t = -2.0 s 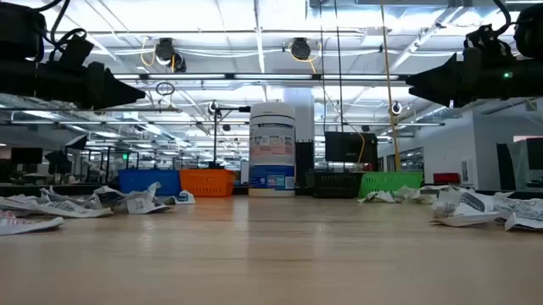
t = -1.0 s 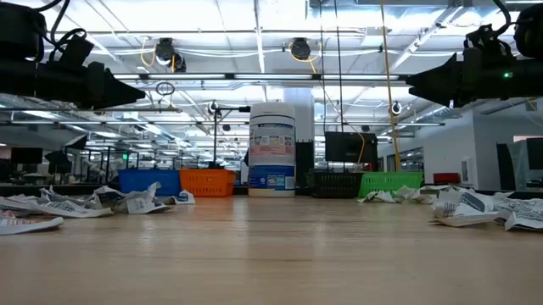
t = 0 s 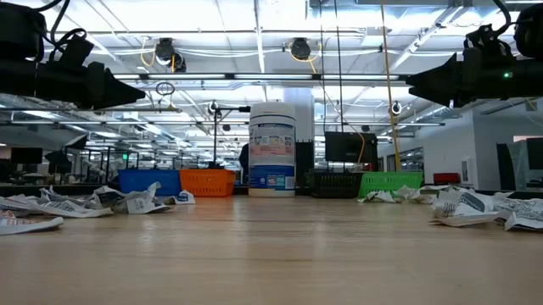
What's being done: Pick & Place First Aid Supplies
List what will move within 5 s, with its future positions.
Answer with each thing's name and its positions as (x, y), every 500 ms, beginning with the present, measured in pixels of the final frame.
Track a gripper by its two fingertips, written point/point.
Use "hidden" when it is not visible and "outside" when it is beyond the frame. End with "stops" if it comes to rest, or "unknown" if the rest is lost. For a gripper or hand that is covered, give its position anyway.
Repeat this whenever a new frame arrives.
robot's right gripper: (406, 97)/(408, 105) (406, 97)/(408, 105) (405, 98)/(409, 106) (402, 82)/(411, 98) (387, 80)/(401, 93) (400, 59)/(408, 70) (414, 69)/(411, 85) (433, 87)/(415, 96) (455, 135)/(438, 137) (439, 169)/(429, 167) (437, 185)/(427, 182)

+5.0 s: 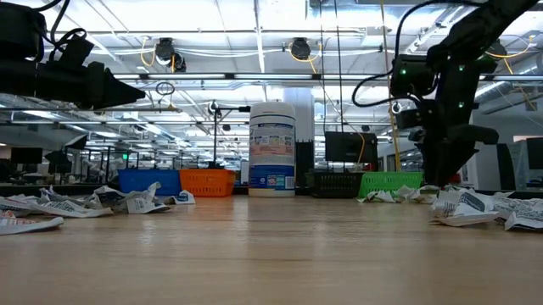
tan bandage packet: (431, 193) (433, 181) (435, 168) (428, 147) (395, 138) (381, 147) (384, 165) hidden hidden hidden hidden
robot's right gripper: (437, 185)/(427, 182) (437, 194)/(433, 192) (430, 181)/(430, 181) (415, 149)/(415, 149) (381, 140)/(381, 139) (374, 150)/(374, 150) (376, 169)/(377, 168) (373, 167)/(376, 163) (393, 133)/(400, 133) (419, 111)/(428, 112) (437, 140)/(448, 141)

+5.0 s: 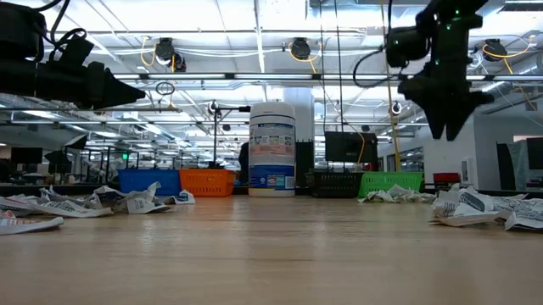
small white packet: (454, 191) (454, 191) (454, 191) (454, 192) (454, 192) (453, 186) (452, 180) (430, 173) (402, 166) (375, 159) (378, 171)
robot's right gripper: (437, 140)/(448, 141) (446, 179)/(458, 180) (445, 180)/(456, 181) (442, 181)/(453, 182) (446, 186)/(456, 188) (453, 187)/(454, 187) (447, 177)/(447, 177) (419, 132)/(419, 132) (395, 146)/(395, 146) (373, 154)/(373, 154) (377, 167)/(377, 167)

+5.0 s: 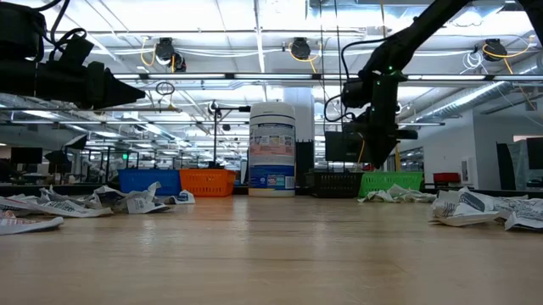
thin wrapped bandage: hidden hidden hidden hidden hidden hidden (440, 194) (440, 190) (442, 181) (450, 169) (417, 116)
robot's right gripper: (377, 167)/(377, 167) (369, 159)/(380, 160) (382, 129)/(389, 131) (408, 112)/(412, 114) (451, 166)/(453, 164) (455, 195)/(456, 190) (457, 200)/(458, 198) (457, 199)/(457, 199) (458, 182)/(458, 182) (470, 169)/(470, 169) (431, 119)/(431, 119)

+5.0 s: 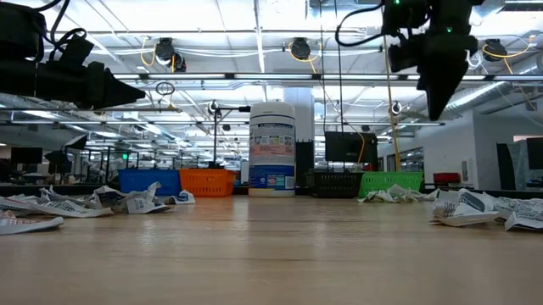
thin wrapped bandage: (417, 116) (411, 137) (389, 148) (378, 155) (378, 161) hidden hidden hidden hidden hidden hidden
robot's right gripper: (431, 119)/(431, 119) (425, 140)/(425, 140) (400, 155)/(400, 155) (385, 161)/(386, 161) (386, 163)/(387, 161) (378, 157)/(379, 155) (369, 135)/(373, 135) (409, 123)/(419, 124) (431, 118)/(447, 114) (461, 169)/(482, 166) (484, 206)/(508, 205)

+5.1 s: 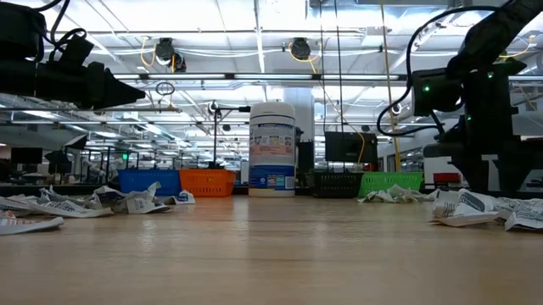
flat white packet: hidden (505, 193) (507, 166) (504, 141) (455, 144) (411, 144) (393, 152) (388, 163) (388, 168) hidden hidden
robot's right gripper: (489, 209)/(511, 208) (495, 204)/(496, 204) (488, 168)/(488, 168) (493, 144)/(493, 144) (446, 149)/(446, 149) (402, 147)/(402, 147) (388, 155)/(388, 155) (378, 166)/(378, 166) (379, 167)/(378, 166) (381, 157)/(385, 154) (385, 132)/(397, 131)

